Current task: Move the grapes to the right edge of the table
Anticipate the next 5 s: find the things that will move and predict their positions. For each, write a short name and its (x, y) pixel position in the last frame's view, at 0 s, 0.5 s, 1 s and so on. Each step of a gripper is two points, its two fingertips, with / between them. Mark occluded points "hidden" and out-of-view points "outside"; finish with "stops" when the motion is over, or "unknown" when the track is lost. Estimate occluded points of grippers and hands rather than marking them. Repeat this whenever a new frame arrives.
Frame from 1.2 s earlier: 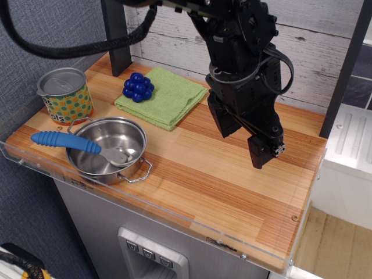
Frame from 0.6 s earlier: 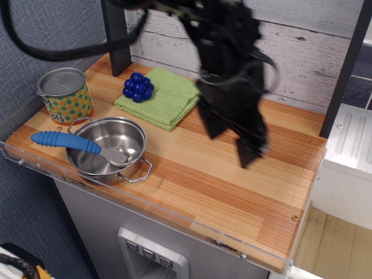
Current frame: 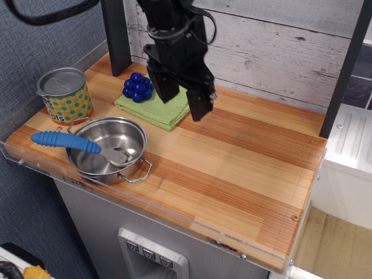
blue toy grapes: (138, 88) (138, 88) (138, 88) (138, 88) (138, 88) (139, 88) (139, 88) (139, 88) (140, 83) (142, 70) (168, 80)
black robot gripper: (166, 101)/(197, 120) (130, 72)/(159, 88) (110, 71)/(139, 86) (112, 77)/(139, 92) (114, 77)/(139, 91) (118, 79)/(141, 92) (122, 81)/(143, 92) (126, 83)/(145, 93) (126, 77)/(146, 88) (128, 65)/(148, 75) (153, 74)/(175, 87)

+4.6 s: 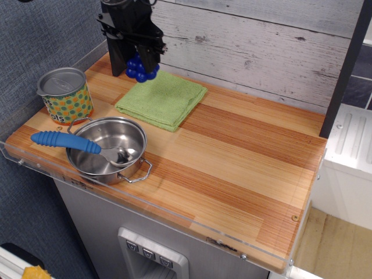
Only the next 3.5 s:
blue toy grapes: (142, 67) (176, 86) (218, 118) (262, 149) (292, 167) (292, 167) (291, 171) (291, 173)
black robot gripper: (128, 62)/(149, 73) (161, 81)/(184, 93) (203, 112)/(226, 127) (247, 141)/(271, 159) (277, 158)/(301, 178) (276, 158)/(300, 182) (269, 155)/(300, 184) (249, 141)/(284, 172)

